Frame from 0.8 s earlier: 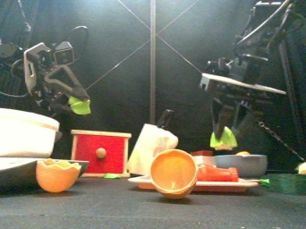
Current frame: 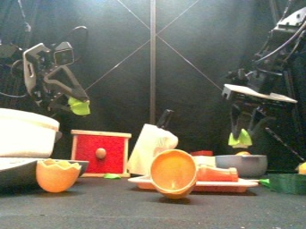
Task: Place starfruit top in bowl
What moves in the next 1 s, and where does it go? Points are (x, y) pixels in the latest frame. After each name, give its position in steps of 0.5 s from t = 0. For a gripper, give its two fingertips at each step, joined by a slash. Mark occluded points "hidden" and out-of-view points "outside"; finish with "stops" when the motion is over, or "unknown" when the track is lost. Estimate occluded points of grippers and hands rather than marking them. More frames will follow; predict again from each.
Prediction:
green starfruit top half: (240, 139) (234, 153) (228, 161)
right gripper: (236, 139)/(246, 137) (229, 153)/(240, 151) (224, 153)/(241, 154)

